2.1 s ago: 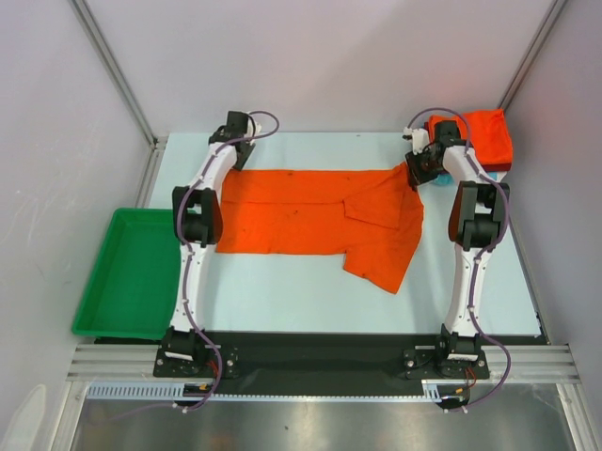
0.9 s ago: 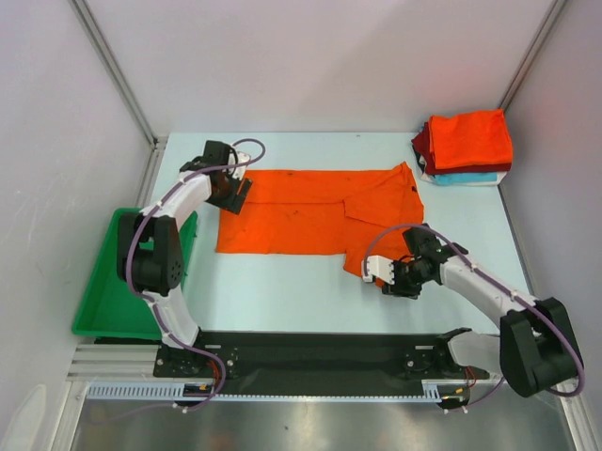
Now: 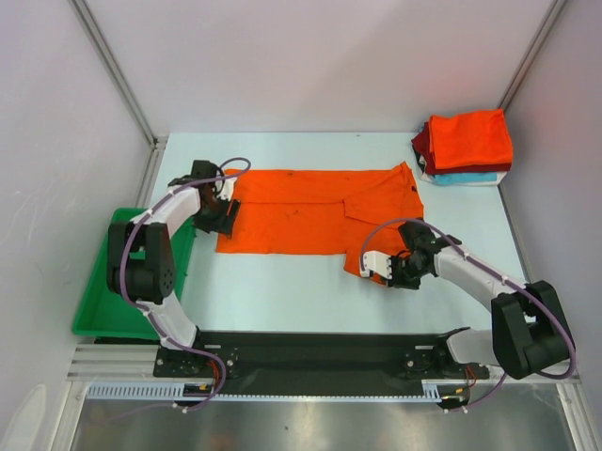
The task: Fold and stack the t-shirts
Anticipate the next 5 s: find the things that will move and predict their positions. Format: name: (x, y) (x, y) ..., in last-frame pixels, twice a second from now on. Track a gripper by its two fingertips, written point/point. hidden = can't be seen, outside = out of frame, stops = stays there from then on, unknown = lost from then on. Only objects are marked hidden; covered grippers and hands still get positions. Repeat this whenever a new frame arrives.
orange t-shirt: (329, 217) (329, 217) (329, 217) (327, 215) (322, 207) (322, 200) stops
robot's left gripper: (210, 232)/(230, 236) (214, 239)/(229, 242) (216, 249)/(224, 250) (221, 250)/(221, 250) (220, 236)/(220, 236) (218, 220)/(218, 220) (220, 208)/(220, 208) (219, 188)/(228, 191) (236, 208)/(240, 209) (232, 217)/(236, 219) (232, 218)/(235, 219)
robot's right gripper: (395, 285)/(395, 285) (395, 286)/(395, 286) (393, 284)/(393, 284) (393, 267)/(393, 267) (406, 225)/(406, 225) (404, 196)/(404, 196) (397, 175)/(397, 175) (391, 170)/(396, 163) (376, 192)/(379, 188) (367, 205)/(369, 202) (363, 209)/(366, 206)

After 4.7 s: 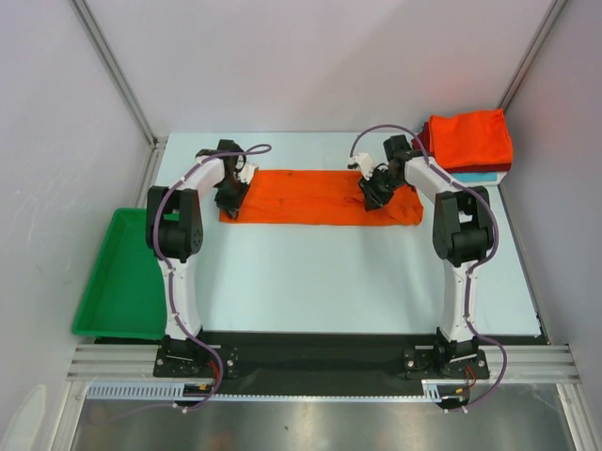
orange t-shirt: (322, 197) (322, 197) (322, 197) (322, 197) (322, 197) (322, 198) (318, 205) (315, 213) (314, 219) stops
robot's left gripper: (232, 218)/(235, 219) (232, 218)/(235, 219) (224, 211)/(241, 219) (222, 214)/(230, 226) (223, 216)/(228, 228) (222, 219)/(223, 222) (220, 239)/(220, 239) (230, 271)/(230, 271) (232, 278)/(232, 278) (248, 284)/(248, 284) (288, 301)/(288, 301)
robot's right gripper: (366, 210)/(368, 207) (360, 193)/(362, 189) (359, 172)/(363, 167) (369, 187)/(374, 180) (371, 191)/(376, 184) (370, 191)/(376, 184) (379, 189)/(385, 183) (385, 187)/(391, 183) (377, 187)/(382, 183) (366, 175)/(371, 171) (355, 159)/(362, 154)

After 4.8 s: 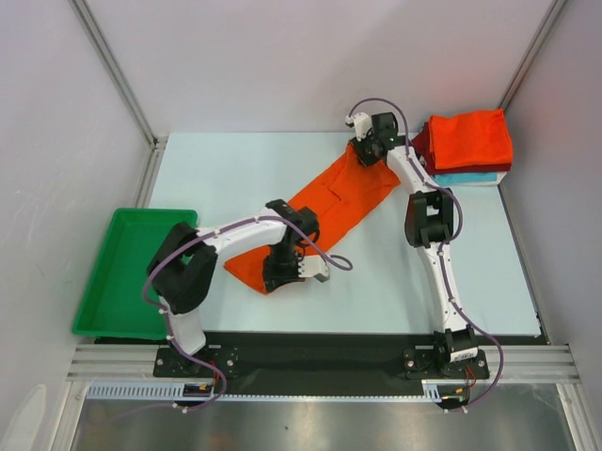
orange t-shirt: (315, 220) (320, 225) (320, 230) (327, 232) (329, 232) (329, 232) (329, 232) (329, 232) (329, 232) (330, 228) (331, 217)
robot's left gripper: (269, 292)/(269, 292) (311, 304)/(311, 304) (329, 313)/(329, 313) (349, 313)/(349, 314) (369, 259)/(369, 284) (274, 248)/(291, 253) (269, 295)/(283, 289) (279, 300)/(287, 295) (284, 309)/(290, 305) (287, 304)/(287, 304) (291, 261)/(291, 261)
robot's right gripper: (360, 163)/(366, 158) (341, 156)/(350, 150) (325, 154)/(334, 148) (324, 153)/(335, 146) (363, 125)/(377, 121) (366, 236)/(377, 238) (355, 300)/(364, 305) (351, 307)/(361, 313) (348, 307)/(357, 312) (353, 311)/(353, 311) (358, 279)/(358, 279)

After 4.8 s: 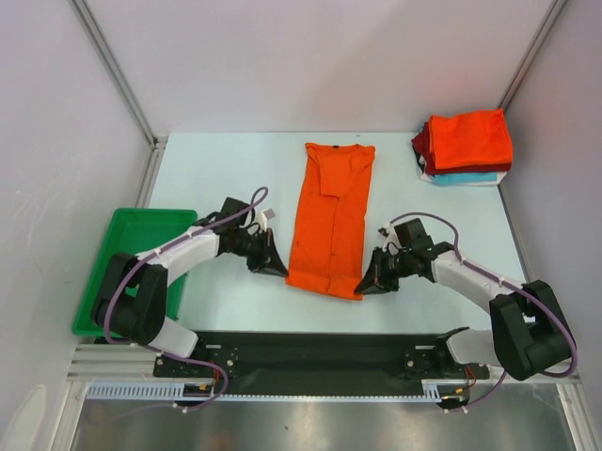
orange t-shirt: (331, 221) (332, 210) (333, 201) stops
robot's left gripper: (288, 275)/(288, 275) (297, 232)/(297, 232) (301, 202)/(301, 202) (297, 196)/(306, 194) (280, 228)/(290, 224) (290, 222)/(297, 218) (299, 225)/(307, 220) (304, 229)/(313, 225) (295, 241)/(306, 238) (281, 244)/(294, 241) (276, 252)/(289, 243)
robot's right gripper: (356, 292)/(356, 292) (359, 257)/(359, 257) (358, 218)/(358, 218) (356, 203)/(367, 209) (365, 251)/(375, 259) (360, 243)/(369, 250) (348, 216)/(356, 222) (341, 211)/(349, 217) (342, 202)/(349, 210) (343, 188)/(350, 195) (370, 214)/(377, 223)

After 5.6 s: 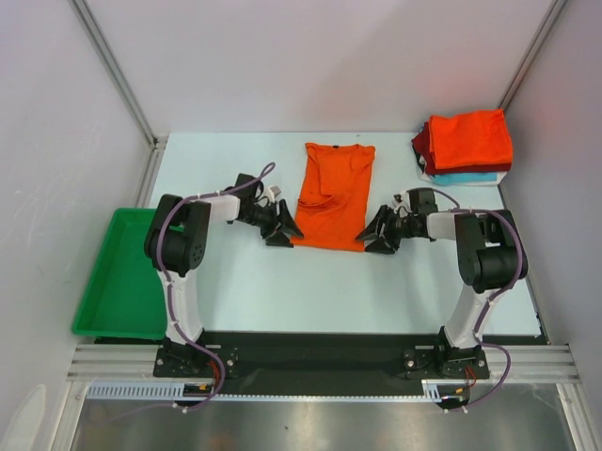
robot's left gripper: (294, 245)/(304, 237) (298, 245)/(304, 239) (301, 245)/(305, 242) (303, 245)/(303, 245) (309, 239)/(309, 239) (311, 236)/(311, 236) (312, 244)/(312, 244) (319, 169)/(328, 167) (313, 178)/(324, 175) (321, 205)/(328, 199) (321, 206)/(329, 201)
robot's right gripper: (356, 239)/(365, 248) (356, 240)/(364, 248) (356, 240)/(363, 249) (357, 248)/(358, 248) (368, 239)/(368, 239) (373, 237)/(373, 237) (373, 241)/(373, 241) (367, 165)/(372, 168) (368, 172)/(382, 178) (366, 185)/(379, 191) (353, 188)/(363, 193)

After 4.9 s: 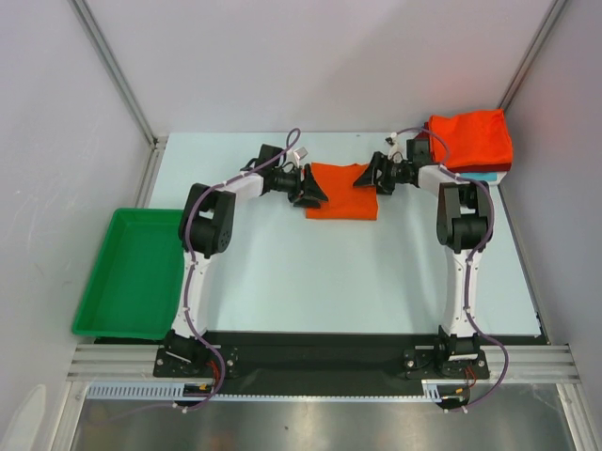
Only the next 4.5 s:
orange t-shirt: (340, 192) (339, 194) (378, 167) (419, 152) (440, 144) (454, 135) (465, 131) (466, 137) stops
robot's left gripper: (321, 206)/(329, 201) (318, 206)/(328, 200) (289, 170)/(303, 172) (300, 177)/(315, 181) (304, 177)/(318, 183) (307, 176)/(322, 182) (313, 182)/(328, 191) (316, 188)/(331, 198) stops
robot's right gripper: (354, 187)/(364, 192) (357, 196)/(358, 196) (388, 164)/(388, 163) (428, 142)/(428, 142) (442, 136)/(442, 136) (472, 115)/(472, 115) (488, 123)/(488, 122) (496, 132)/(496, 132) (496, 124)/(496, 124) (495, 108)/(517, 103)

